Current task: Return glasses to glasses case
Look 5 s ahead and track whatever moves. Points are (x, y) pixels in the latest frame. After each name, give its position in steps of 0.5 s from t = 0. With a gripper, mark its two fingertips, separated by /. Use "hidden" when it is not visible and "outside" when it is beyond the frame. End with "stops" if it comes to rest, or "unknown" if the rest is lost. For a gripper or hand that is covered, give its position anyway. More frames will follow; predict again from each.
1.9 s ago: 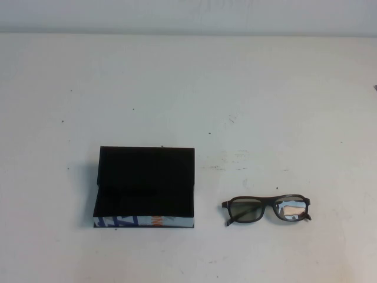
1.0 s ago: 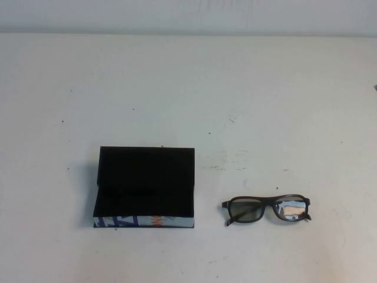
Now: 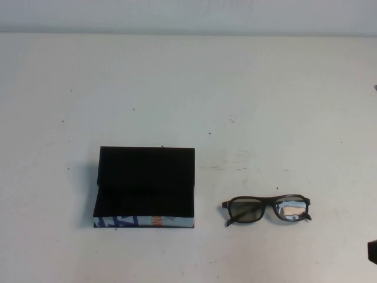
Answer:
dark-framed glasses: (266, 209) (266, 209) (266, 209) (266, 209) (267, 210) (268, 210) (272, 210) (254, 201) (195, 200) (148, 204) (147, 209)
robot's right gripper: outside (313, 237)/(314, 236) (285, 213)/(283, 194) (272, 209)/(269, 190) (273, 215)/(268, 196) (272, 216)/(268, 198) (274, 215)/(272, 208) (274, 216)/(273, 211) (171, 190)/(170, 185) (146, 202)/(146, 197) (148, 210)/(148, 206)

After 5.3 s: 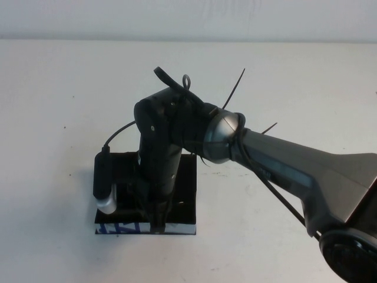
robot's left gripper: outside outside outside outside outside outside (50, 246)/(50, 246) (107, 248)/(107, 248) (131, 223)/(131, 223) (150, 228)/(150, 228) (150, 232)/(150, 232)
robot's right gripper: (148, 211)/(147, 207) (150, 214)/(149, 203) (152, 203)/(151, 191) (159, 147)/(160, 142) (161, 141)/(161, 141) (160, 142)/(160, 142) (166, 139)/(166, 139) (167, 138)/(167, 138) (170, 123)/(170, 123) (167, 125)/(167, 125) (165, 123)/(165, 123)

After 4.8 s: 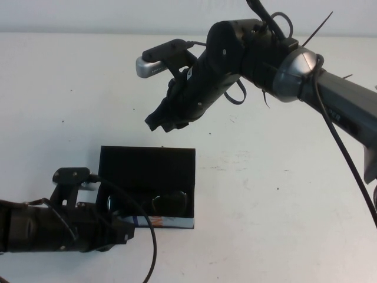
black glasses case: (145, 187) (145, 187) (145, 189) (145, 196) (144, 202) (143, 208) stops
robot's left gripper: (148, 230)/(148, 230) (150, 232)/(150, 232) (150, 232)/(150, 232) (150, 232)/(150, 232) (150, 232)/(150, 232) (146, 233)/(146, 233) (136, 199)/(136, 199) (30, 152)/(30, 152) outside outside outside
robot's right gripper: (167, 125)/(167, 124) (162, 121)/(162, 121) (163, 144)/(163, 144) (152, 164)/(152, 164) (153, 203)/(153, 203) (155, 202)/(155, 202) (162, 160)/(162, 160) (226, 107)/(226, 107) outside outside outside

